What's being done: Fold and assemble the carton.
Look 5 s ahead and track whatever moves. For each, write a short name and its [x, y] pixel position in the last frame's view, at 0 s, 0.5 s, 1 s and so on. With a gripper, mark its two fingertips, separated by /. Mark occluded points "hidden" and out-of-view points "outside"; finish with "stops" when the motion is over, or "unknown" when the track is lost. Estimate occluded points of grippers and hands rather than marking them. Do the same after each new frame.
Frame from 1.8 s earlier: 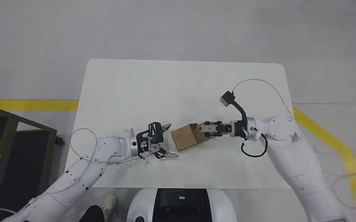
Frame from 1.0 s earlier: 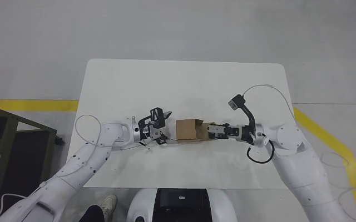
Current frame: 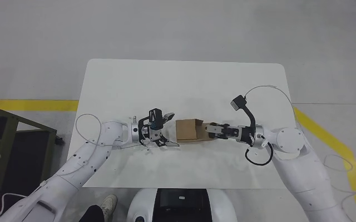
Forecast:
robot's left gripper: [174, 113]/[178, 147] [173, 113]/[179, 147] [177, 116]/[182, 148] [179, 114]/[184, 145] [182, 114]/[186, 145] [181, 113]/[185, 144] [180, 112]/[184, 144] [182, 113]/[184, 145] stops
robot's right gripper: [207, 128]/[207, 130] [203, 129]/[203, 129] [208, 142]/[208, 142] [206, 141]/[206, 141] [200, 135]/[200, 135] [205, 132]/[205, 132] [202, 144]/[203, 144] [200, 140]/[200, 140] [194, 137]/[194, 137] [190, 135]/[190, 135] [199, 134]/[199, 134]

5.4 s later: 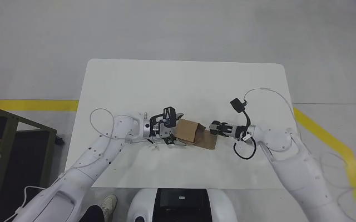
robot's right gripper: [209, 126]/[209, 126] [200, 133]/[200, 133] [193, 134]/[193, 134] [194, 132]/[194, 132] [202, 136]/[202, 136] [199, 136]/[199, 136] [194, 132]/[194, 132] [188, 131]/[188, 132] [185, 131]/[185, 131] [187, 131]/[187, 131] [200, 129]/[200, 129]

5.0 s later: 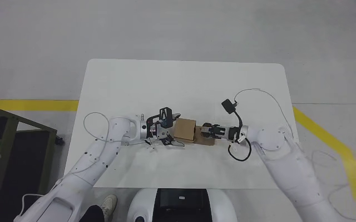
brown cardboard carton: [192, 132] [192, 132] [192, 132] [190, 132] [189, 133] [187, 132] [185, 131] [183, 131] stops
robot's right gripper: [200, 129]/[200, 129] [213, 138]/[214, 138] [212, 139]/[214, 139] [206, 140]/[209, 141] [203, 136]/[204, 137] [198, 135]/[199, 135] [193, 132]/[196, 133] [191, 130]/[194, 132] [191, 132]/[192, 133] [192, 133]/[194, 134] [192, 134]/[195, 135]

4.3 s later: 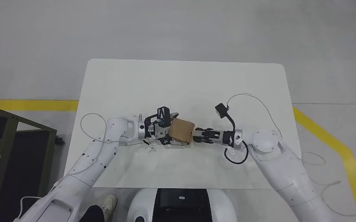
robot's left gripper: [178, 114]/[182, 146] [178, 114]/[182, 146] [178, 114]/[182, 146] [178, 114]/[182, 146] [178, 114]/[182, 146] [177, 113]/[181, 146] [176, 113]/[181, 145] [176, 114]/[181, 145] [177, 114]/[181, 146] [170, 112]/[175, 145] [146, 94]/[158, 125]
robot's right gripper: [191, 133]/[193, 134] [194, 133]/[196, 135] [192, 133]/[194, 135] [189, 133]/[192, 134] [187, 131]/[190, 132] [189, 132]/[193, 133] [193, 135]/[194, 135] [189, 137]/[189, 137] [186, 137]/[186, 137] [193, 131]/[196, 132] [206, 117]/[215, 114]

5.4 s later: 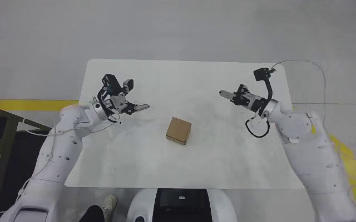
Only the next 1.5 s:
robot's left gripper: [132, 81]/[149, 108] [119, 72]/[136, 98] stops
robot's right gripper: [220, 93]/[235, 89] [241, 78]/[262, 73] [244, 77]/[265, 72] [244, 77]/[265, 72]

